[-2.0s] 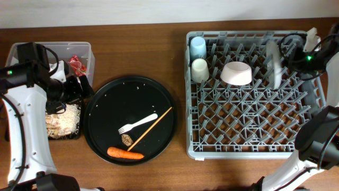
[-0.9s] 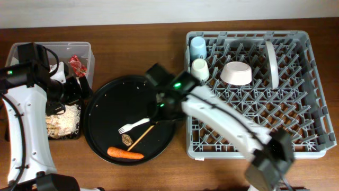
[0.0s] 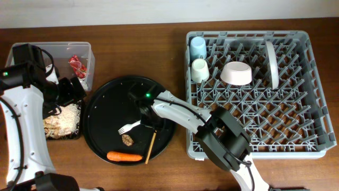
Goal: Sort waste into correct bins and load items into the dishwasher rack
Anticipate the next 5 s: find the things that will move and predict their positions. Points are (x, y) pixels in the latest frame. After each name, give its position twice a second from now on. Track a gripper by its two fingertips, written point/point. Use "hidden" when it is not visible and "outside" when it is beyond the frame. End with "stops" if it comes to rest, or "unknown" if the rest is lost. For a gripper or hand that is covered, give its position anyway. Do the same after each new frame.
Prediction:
wooden chopstick: (154, 134) (177, 114) (211, 102) (212, 112) (214, 116) (215, 118) stops
orange carrot: (124, 157) (132, 153) (132, 154) (132, 154) (132, 154) (132, 154) (133, 154) (136, 153) stops
robot's right gripper: (157, 129)/(159, 129) (163, 102)/(163, 102) (213, 88)/(214, 88) (214, 107)/(216, 107) (175, 90)/(193, 87) (128, 122)/(145, 123) (137, 119)/(144, 120) (134, 118)/(145, 119) (127, 122)/(138, 122) (128, 124)/(137, 123) (125, 118)/(137, 120)

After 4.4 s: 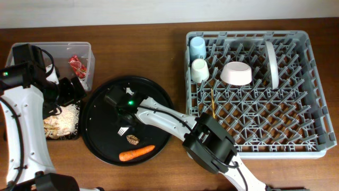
white plastic fork: (133, 120) (132, 120) (131, 119) (131, 118) (132, 119) (136, 120) (155, 122) (158, 114) (158, 113) (156, 107) (155, 102)
brown food scrap: (132, 140) (133, 139) (134, 139) (134, 139) (134, 139) (139, 140) (159, 142) (164, 136) (164, 135) stops
orange carrot: (137, 153) (137, 153) (138, 153) (139, 152) (139, 152) (143, 153) (161, 153) (167, 147) (168, 145) (171, 137) (171, 137)
round black tray: (128, 121) (128, 121) (128, 121) (128, 121) (128, 121) (130, 122) (137, 127) (136, 128) stops
robot's right gripper: (128, 122)/(134, 122) (126, 118)/(137, 121) (129, 121)/(133, 122) (136, 112)/(139, 112) (117, 130)/(122, 129) (114, 123)/(120, 121) (156, 118)/(160, 117) (160, 123)/(170, 121) (158, 131)/(166, 129) (160, 125)/(164, 124) (157, 104)/(161, 104)

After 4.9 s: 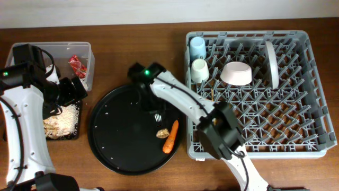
white plastic fork: (155, 102) hidden hidden hidden (212, 102) stops
brown food scrap: (163, 133) (163, 133) (163, 132) (163, 132) (163, 132) (163, 132) hidden (162, 134) (120, 111) (80, 123) (64, 128)
robot's left gripper: (60, 111)/(86, 95) (60, 111)/(86, 95) (60, 111)/(86, 95) (60, 111)/(86, 95) (71, 107)/(98, 94) (132, 119)/(157, 121) (146, 130)/(168, 134) (159, 132)/(161, 133) (120, 110)/(121, 110) (60, 116)/(62, 115) (67, 121)/(72, 116)
robot's right gripper: (156, 115)/(160, 114) (201, 88)/(205, 88) (218, 110)/(222, 110) (212, 112)/(218, 112) (213, 106)/(231, 106) (251, 108)/(280, 117) stops

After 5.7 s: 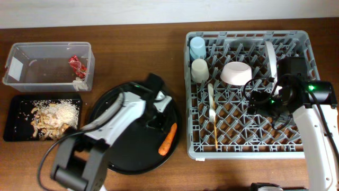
orange carrot: (168, 140) (159, 135) (111, 108) (33, 118) (36, 128) stops
robot's left gripper: (156, 127)/(169, 131) (166, 140)/(170, 141) (110, 102)/(114, 101) (27, 121)/(30, 117) (39, 131)/(42, 127) (39, 102)/(47, 93) (115, 103)/(133, 104) (86, 133)/(118, 134) (86, 133)/(118, 135) (86, 133)/(118, 135) (84, 137)/(116, 137)
robot's right gripper: (251, 109)/(280, 117) (251, 109)/(280, 117) (251, 109)/(280, 117) (251, 109)/(280, 117) (251, 110)/(280, 118) (250, 109)/(279, 117) (242, 111)/(270, 116) (258, 133)/(291, 136) (248, 115)/(277, 115) (240, 115)/(266, 115) (240, 115)/(266, 115)

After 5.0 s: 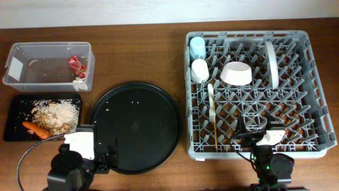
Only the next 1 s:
robot's left gripper: (84, 137)/(116, 137) (93, 121)/(121, 122) (93, 120)/(122, 122)

